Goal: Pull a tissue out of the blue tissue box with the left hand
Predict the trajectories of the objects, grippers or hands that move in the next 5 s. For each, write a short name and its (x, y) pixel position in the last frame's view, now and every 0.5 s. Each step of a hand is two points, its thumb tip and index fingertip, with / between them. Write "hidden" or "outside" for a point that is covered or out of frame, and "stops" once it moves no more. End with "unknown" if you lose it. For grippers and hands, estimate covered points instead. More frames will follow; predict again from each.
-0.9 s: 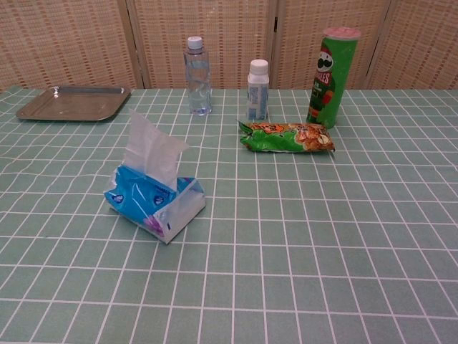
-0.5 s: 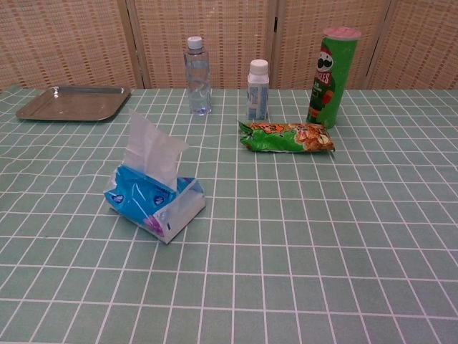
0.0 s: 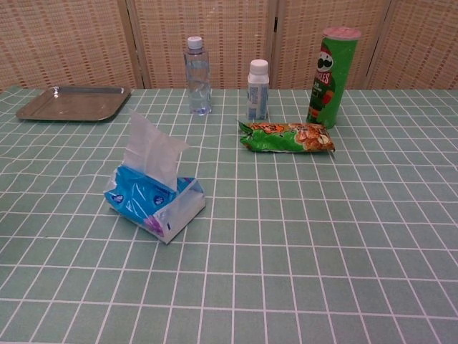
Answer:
blue tissue pack: (155, 202) (155, 202) (155, 202) (155, 202) (155, 202) (155, 202) (155, 202) (155, 202) (155, 202) (153, 198) (140, 186)
white tissue: (152, 156) (152, 156) (152, 156) (152, 156) (152, 156) (151, 158) (151, 158) (150, 158) (150, 157) (141, 130) (125, 124)
left robot hand: outside (23, 149)/(82, 71) (80, 155)/(134, 85) (104, 171)/(152, 119) (121, 173)/(157, 130) (127, 170)/(148, 134) (135, 161)/(147, 136) (138, 145)/(142, 136) (140, 137)/(142, 133) (124, 94)/(126, 88) (113, 92)/(115, 84)

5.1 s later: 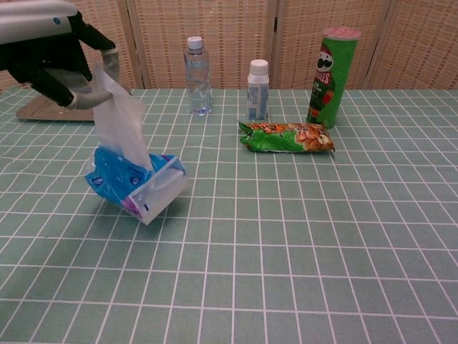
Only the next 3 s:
blue tissue pack: (137, 183) (142, 220) (142, 204) stops
white tissue: (121, 125) (128, 164) (127, 118) (114, 91) (122, 102) (135, 159) (140, 160)
left robot hand: (112, 95)/(113, 86) (117, 138)/(118, 130) (98, 71)/(99, 63) (91, 32)/(91, 24) (100, 36)/(108, 14) (80, 103)/(105, 48) (49, 125)/(79, 66)

